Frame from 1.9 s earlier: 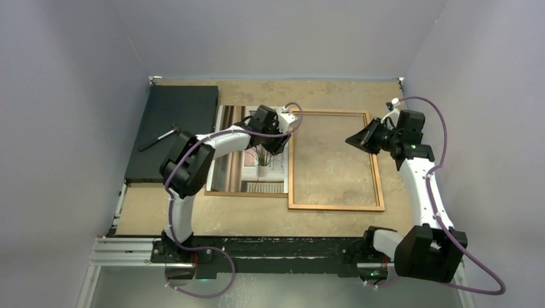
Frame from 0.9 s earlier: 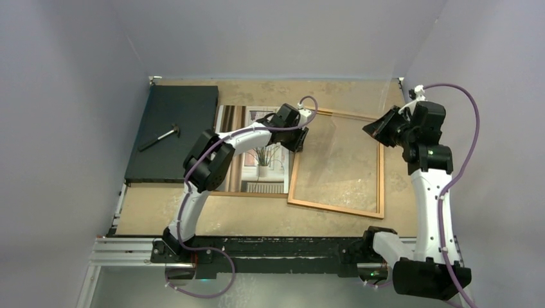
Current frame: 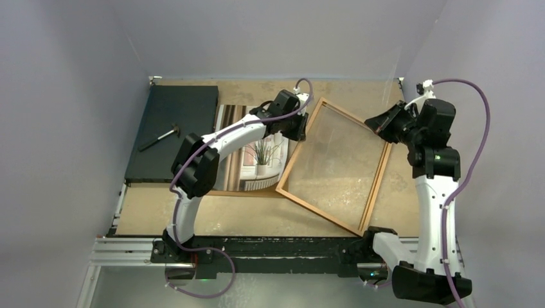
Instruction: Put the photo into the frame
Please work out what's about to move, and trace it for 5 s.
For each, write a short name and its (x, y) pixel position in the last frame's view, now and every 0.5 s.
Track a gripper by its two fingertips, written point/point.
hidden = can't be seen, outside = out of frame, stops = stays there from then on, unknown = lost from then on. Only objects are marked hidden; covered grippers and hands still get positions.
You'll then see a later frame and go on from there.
wooden picture frame: (336, 165) (350, 172) (350, 172) (351, 172) (352, 172) (340, 168) (318, 163) (297, 158) stops
clear glazing sheet: (348, 134) (352, 132) (369, 125) (376, 123) (374, 128) (372, 128) (363, 132) (352, 128) (322, 125) (287, 131) (282, 151)
robot's left gripper: (302, 138)/(306, 139) (306, 140)/(307, 141) (303, 147)/(311, 151) (305, 156)/(313, 160) (312, 158)/(315, 159) (306, 145)/(309, 147) (278, 133)/(281, 134) (250, 145)/(254, 145) (248, 141)/(258, 140) (217, 109)/(229, 111) (225, 131)/(233, 133)
robot's right gripper: (368, 120)/(368, 120) (369, 118)/(369, 118) (381, 111)/(381, 111) (390, 111)/(390, 111) (388, 115)/(388, 115) (387, 116)/(387, 116) (378, 117)/(378, 117) (368, 114)/(368, 114) (332, 111)/(332, 111) (301, 122)/(301, 122) (306, 152)/(307, 153)

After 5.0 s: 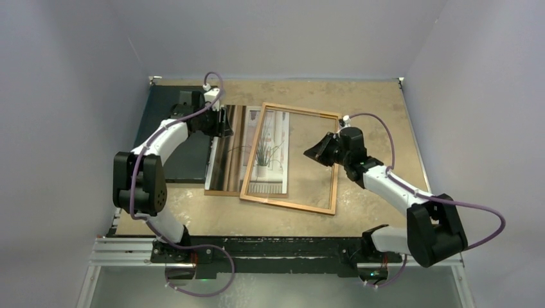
clear glazing sheet: (282, 151) (284, 151) (285, 152) (291, 156) (293, 157) (293, 157) (293, 156) (290, 151) (287, 147) (280, 141) (279, 140)
robot's left gripper: (225, 131)/(233, 133) (238, 142)/(242, 143) (234, 146)/(237, 147) (234, 145)/(236, 146) (241, 148)/(243, 149) (245, 148)/(247, 149) stops
robot's right gripper: (305, 152)/(306, 153) (308, 150)/(310, 152) (310, 153)/(310, 153) (324, 157)/(324, 157) (327, 159)/(327, 159) (327, 161)/(327, 161) (328, 157)/(328, 157) (324, 146)/(324, 146) (318, 142)/(318, 142) (309, 133)/(309, 133) (308, 132)/(308, 132)

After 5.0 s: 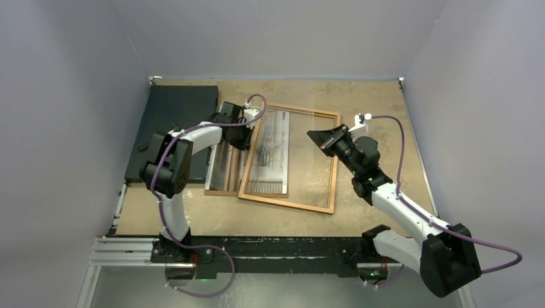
clear glazing sheet: (279, 140) (283, 143) (286, 147) (288, 150) (290, 152) (290, 155) stops
robot's right gripper: (308, 132)/(308, 132) (313, 137)/(313, 137) (317, 144)/(317, 144) (320, 147)/(320, 147) (321, 150)/(323, 152) (317, 156)/(322, 159) (315, 159)/(324, 165) (316, 161)/(328, 167) (315, 162)/(331, 168) (317, 162)/(333, 168) (326, 107)/(337, 112)

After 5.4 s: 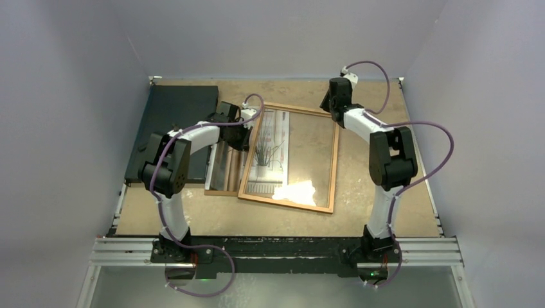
robot's right gripper: (325, 102)/(330, 104) (320, 96)/(322, 97) (314, 102)/(316, 103) (313, 106)/(314, 106) (311, 107)/(312, 107) (305, 110)/(311, 111) (304, 113)/(307, 113) (301, 118)/(304, 119) (301, 114)/(309, 116) (331, 143)/(338, 146) (340, 151)/(344, 153)

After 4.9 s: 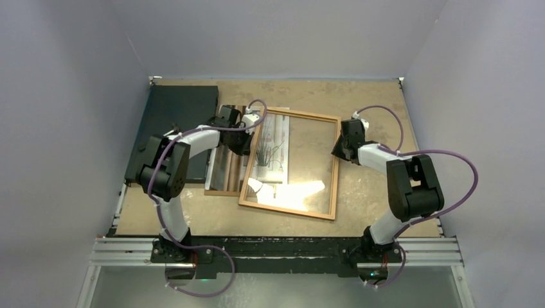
wooden picture frame: (292, 162) (310, 157) (316, 155) (318, 155) (325, 152) (333, 142) (338, 136) (341, 134) stops
clear glazing sheet: (292, 162) (310, 157) (316, 155) (318, 155) (325, 152) (333, 142) (338, 136) (341, 134) stops
robot's left gripper: (250, 153)/(250, 154) (252, 154)/(252, 155) (242, 148)/(242, 148) (225, 144)/(226, 144) (232, 152)/(232, 152) (234, 150)/(235, 150) (233, 148)/(234, 149) (233, 148)/(234, 148) (236, 148)/(236, 149) (239, 149)/(240, 150) (221, 134)/(222, 134)
robot's right gripper: (336, 152)/(340, 153) (362, 141)/(369, 145) (308, 118)/(315, 120) (258, 144)/(259, 144) (279, 154)/(279, 154) (292, 154)/(296, 154) (284, 136)/(286, 136) (281, 123)/(284, 123) (280, 119)/(288, 121) (285, 119)/(295, 122) (282, 126)/(292, 128)

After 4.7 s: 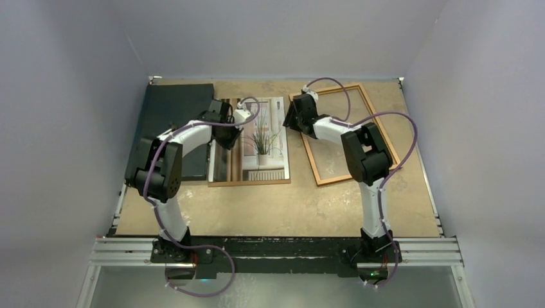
photo of a potted plant: (250, 139) (250, 139) (250, 139) (249, 139) (249, 140) (248, 140) (248, 140) (248, 140) (251, 133) (255, 127) (259, 119)
robot's left gripper: (233, 145)/(234, 146) (218, 134)/(219, 135) (233, 139)/(233, 139) (235, 139)/(236, 140) (236, 139)/(237, 140) (236, 139)/(237, 140) (236, 139)/(237, 140) (236, 139)/(237, 140) (236, 139)/(237, 140) (238, 144)/(243, 150) (252, 138)/(258, 156)
robot's right gripper: (285, 123)/(295, 125) (280, 128)/(289, 131) (281, 142)/(290, 145) (278, 146)/(287, 149) (277, 150)/(287, 152) (276, 152)/(286, 153) (272, 152)/(282, 153) (278, 155)/(285, 159) (276, 162)/(281, 165) (279, 152)/(279, 152) (276, 115)/(276, 115)

